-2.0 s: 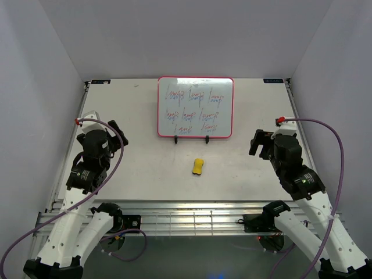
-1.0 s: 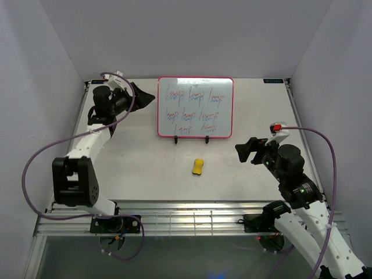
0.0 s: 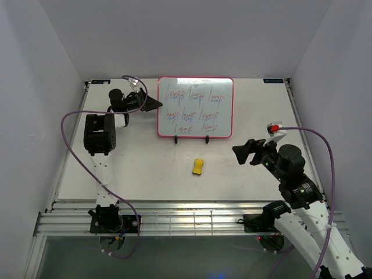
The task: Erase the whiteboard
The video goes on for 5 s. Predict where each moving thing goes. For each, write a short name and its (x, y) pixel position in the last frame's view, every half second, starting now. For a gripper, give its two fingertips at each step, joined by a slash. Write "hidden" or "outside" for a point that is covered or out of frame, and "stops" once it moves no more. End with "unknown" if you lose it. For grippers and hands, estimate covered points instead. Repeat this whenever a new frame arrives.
pink-framed whiteboard: (195, 108) (195, 108) (195, 108) (195, 108) (196, 108) (197, 107) (198, 106) (202, 99) (184, 94) (147, 96) (136, 101)
left gripper: (163, 105)/(156, 109) (169, 105)/(162, 109) (169, 105)/(162, 109) (169, 104)/(163, 108) (170, 104)/(167, 106) (170, 104)/(168, 105) (172, 102)/(170, 104) (174, 97)/(172, 99) (159, 97)/(156, 99) (131, 102)/(129, 104) (125, 106)/(123, 108)
right gripper: (241, 164)/(233, 147) (239, 164)/(232, 148) (239, 165)/(231, 148) (238, 165)/(230, 149) (238, 165)/(230, 149) (238, 165)/(230, 149) (238, 166)/(230, 149) (239, 164)/(231, 148) (234, 163)/(229, 150) (213, 169)/(210, 163) (200, 169)/(208, 166)

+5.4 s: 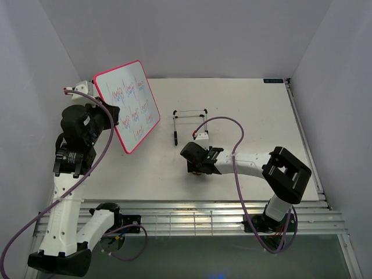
pink-framed whiteboard: (127, 106) (126, 108) (127, 109) (129, 110) (130, 111) (159, 118) (191, 150) (199, 156) (200, 158) (200, 165) (200, 172)
yellow eraser: (198, 167) hidden hidden hidden hidden (206, 152) (198, 147) (187, 144) (185, 143) (189, 145) (179, 146)
left gripper: (120, 109)/(117, 111) (119, 110)/(117, 112) (120, 110)/(118, 113) (121, 111)/(119, 113) (122, 111)/(120, 113) (142, 118)/(139, 120) (168, 143)/(166, 145) (176, 149)/(174, 150) (177, 150)/(174, 152) (177, 155)/(174, 157) (177, 160)/(174, 161)
right gripper: (189, 169)/(206, 169) (191, 169)/(204, 169) (192, 168)/(204, 168) (193, 168)/(203, 168) (194, 168)/(203, 168) (204, 157)/(208, 150) (197, 152)/(201, 144) (185, 149)/(190, 142) (183, 147)/(188, 139) (187, 149)/(193, 141) (177, 149)/(182, 143)

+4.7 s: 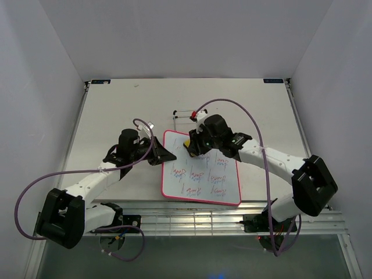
pink-framed whiteboard: (200, 169) (200, 174) (200, 177) (199, 177) (199, 177) (199, 177) (197, 176) (194, 175) (194, 175) (191, 173) (189, 172)
yellow eraser: (191, 148) (177, 147) (177, 151) (180, 154) (179, 144) (180, 148) (184, 158) (189, 161) (180, 165) (205, 159) (172, 158)
left gripper: (177, 158)/(174, 159) (177, 162)/(174, 163) (177, 163)/(174, 164) (177, 163)/(174, 164) (176, 163)/(174, 164) (176, 163)/(174, 165) (174, 164)/(172, 165) (170, 163)/(168, 165) (170, 164)/(168, 165) (166, 164)/(164, 165) (164, 164)/(161, 166)
right gripper: (188, 151)/(194, 144) (175, 150)/(180, 143) (175, 154)/(180, 148) (178, 157)/(183, 151) (177, 147)/(183, 141) (178, 151)/(184, 145) (181, 162)/(187, 155) (186, 164)/(192, 157) (178, 168)/(184, 161) (202, 161)/(209, 156) (169, 160)/(175, 154)

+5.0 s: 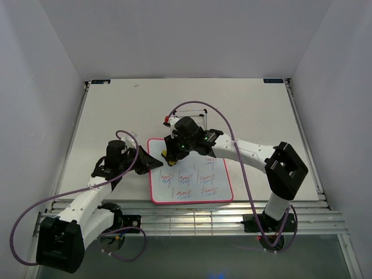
yellow eraser: (169, 158) (200, 149) (173, 156) (205, 161) (216, 161) (209, 165) (205, 172) (194, 180) (182, 185) (201, 183) (170, 183)
right gripper: (167, 160)/(173, 154) (197, 151)/(204, 147) (171, 159)/(176, 153) (202, 163)/(209, 158) (213, 163)/(220, 159) (206, 167)/(213, 163) (202, 173)/(209, 169) (191, 182)/(198, 177) (180, 187)/(186, 182) (198, 185)/(205, 180) (167, 186)/(173, 180)

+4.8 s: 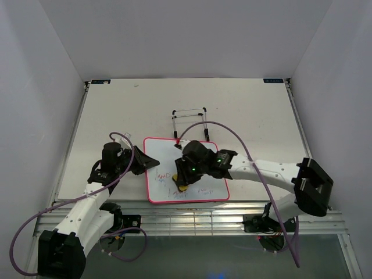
yellow eraser: (181, 183) (160, 181) (176, 167) (155, 179) (178, 165) (163, 181) (170, 182) (166, 191) (204, 186) (169, 197) (194, 196)
right gripper: (177, 185)/(184, 180) (157, 183)/(163, 177) (173, 170)/(180, 164) (152, 182)/(159, 176) (175, 167)/(182, 162) (161, 184)/(167, 178) (167, 185)/(174, 179) (164, 194)/(170, 188) (202, 188)/(208, 183) (166, 200)/(173, 194) (191, 199)/(197, 193)

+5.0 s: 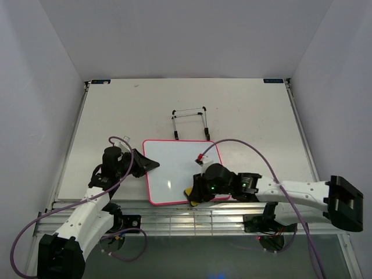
yellow eraser: (192, 196) (213, 193) (213, 188) (221, 186) (229, 183) (179, 183) (152, 184) (179, 172) (231, 151) (243, 119) (248, 120)
right gripper: (189, 199)/(196, 193) (209, 195)/(217, 190) (210, 189)/(217, 185) (218, 187)/(225, 183) (226, 184)/(234, 181) (176, 186)/(182, 180) (150, 186)/(156, 180) (176, 175)/(183, 169) (228, 153)/(235, 150) (239, 117)/(247, 117) (239, 120)/(256, 118)

